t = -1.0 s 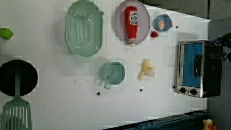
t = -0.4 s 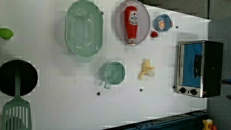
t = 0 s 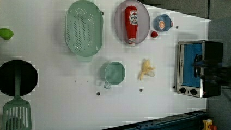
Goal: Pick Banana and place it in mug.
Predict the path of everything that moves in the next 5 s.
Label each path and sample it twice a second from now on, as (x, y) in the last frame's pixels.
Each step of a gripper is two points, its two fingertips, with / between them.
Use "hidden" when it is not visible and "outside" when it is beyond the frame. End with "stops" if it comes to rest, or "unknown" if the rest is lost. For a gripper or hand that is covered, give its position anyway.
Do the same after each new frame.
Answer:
peeled yellow banana: (147, 69) (147, 69) (147, 69) (147, 70) (153, 68) (179, 65) (173, 68) (153, 73) (134, 77) (125, 79) (121, 78)
black robot gripper: (193, 64)/(201, 77) (150, 76)/(162, 80) (144, 72)/(154, 74) (143, 71)/(148, 71) (149, 69)/(154, 70) (174, 66)/(181, 68) (168, 69)/(174, 70) (149, 74)/(155, 75) (130, 78)/(136, 80) (121, 79)/(127, 81) (117, 78)/(123, 80)

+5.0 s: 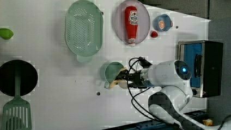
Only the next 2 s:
peeled yellow banana: (121, 78) (113, 74) stops
black robot gripper: (116, 78)/(122, 80) (118, 69)/(129, 79) (155, 60)/(166, 73) (204, 56)/(211, 74) (220, 58)/(226, 76)

